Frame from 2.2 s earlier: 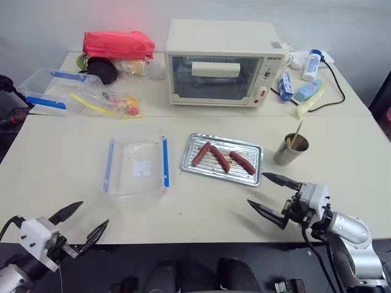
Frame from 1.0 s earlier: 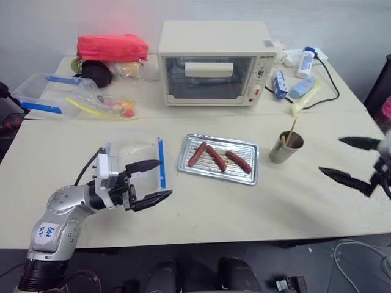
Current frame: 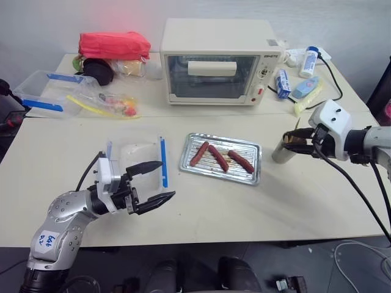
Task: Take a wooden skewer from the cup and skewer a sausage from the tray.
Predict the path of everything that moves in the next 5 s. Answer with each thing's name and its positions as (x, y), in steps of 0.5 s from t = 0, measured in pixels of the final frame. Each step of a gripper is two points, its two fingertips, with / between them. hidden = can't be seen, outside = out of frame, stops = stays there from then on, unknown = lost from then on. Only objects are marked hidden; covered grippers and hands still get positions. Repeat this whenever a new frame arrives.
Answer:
wooden skewer: (285, 146) (286, 146) (288, 147) (288, 148) (288, 148) (289, 149) (290, 150) (290, 149) (281, 126) (254, 107) (225, 112)
clear plastic container with blue clips: (136, 164) (136, 164) (136, 164) (136, 164) (136, 164) (136, 164) (136, 164) (136, 164) (136, 164) (139, 162) (147, 160)
metal cup: (289, 147) (291, 149) (293, 151) (293, 151) (293, 151) (293, 151) (293, 151) (293, 151) (293, 151) (296, 152) (301, 153)
wooden skewer: (291, 137) hidden hidden hidden hidden (302, 147) (302, 147) hidden hidden (302, 147) hidden
left gripper: (163, 163)/(175, 192) (163, 162)/(176, 192) (163, 162)/(176, 192) (163, 162)/(176, 191) (163, 162)/(175, 191) (162, 162)/(175, 191) (163, 161)/(175, 190) (163, 160)/(175, 189) (176, 150)/(188, 181) (196, 125)/(211, 159) (208, 104)/(226, 133)
right gripper: (285, 134)/(283, 145) (286, 134)/(283, 143) (288, 135)/(284, 140) (289, 134)/(284, 145) (291, 136)/(286, 148) (292, 138)/(285, 151) (291, 141)/(282, 154) (289, 141)/(283, 149) (281, 112)/(280, 117) (264, 84)/(263, 88) (245, 84)/(244, 88)

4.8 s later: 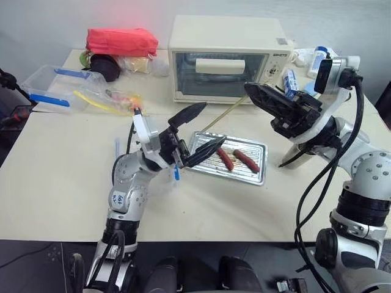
wooden skewer: (227, 111) (224, 114) (211, 99) (155, 130) (105, 148) (102, 143) (105, 141) (111, 138) (154, 170) (170, 179) (178, 180)
red sausage: (247, 161) (247, 161) (247, 161) (246, 161) (243, 161) (242, 161) (241, 161) (240, 161) (238, 163) (229, 167) (226, 168)
left gripper: (206, 103)/(227, 137) (211, 106)/(224, 128) (196, 106)/(201, 115) (144, 137)/(146, 142) (94, 157)/(97, 160) (96, 148)/(99, 152) (100, 145)/(103, 148) (105, 143)/(108, 146) (145, 170)/(147, 174) (161, 178)/(162, 183) (168, 179)/(168, 185)
right gripper: (246, 83)/(244, 87) (244, 85)/(243, 89) (250, 107)/(245, 116) (264, 165)/(258, 190) (269, 159)/(259, 185) (238, 158)/(233, 175) (230, 159)/(228, 170) (230, 157)/(228, 167) (230, 159)/(229, 168) (218, 164)/(218, 173) (215, 165)/(216, 174)

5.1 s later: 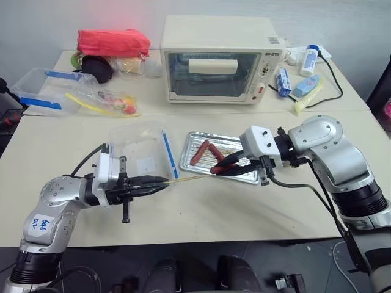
wooden skewer: (179, 180) (180, 180) (181, 180) (181, 179) (182, 179) (190, 178) (202, 176) (213, 174) (196, 169) (164, 161) (129, 157)
red sausage: (226, 168) (226, 169) (225, 170) (226, 172) (226, 172) (232, 171) (243, 170) (253, 169) (233, 160) (195, 144) (148, 133)
left gripper: (169, 179)/(169, 185) (169, 179)/(170, 185) (171, 179)/(171, 184) (171, 178)/(172, 183) (172, 178)/(173, 183) (180, 177)/(181, 183) (191, 175)/(192, 181) (203, 173)/(204, 179) (186, 170)/(187, 175) (153, 165)/(156, 169) (119, 158)/(127, 162)
right gripper: (215, 165)/(216, 175) (215, 166)/(215, 175) (214, 167)/(215, 176) (215, 168)/(216, 177) (215, 169)/(216, 178) (213, 170)/(214, 178) (210, 170)/(211, 179) (207, 171)/(208, 179) (222, 156)/(221, 175) (250, 130)/(244, 167) (262, 143)/(250, 179)

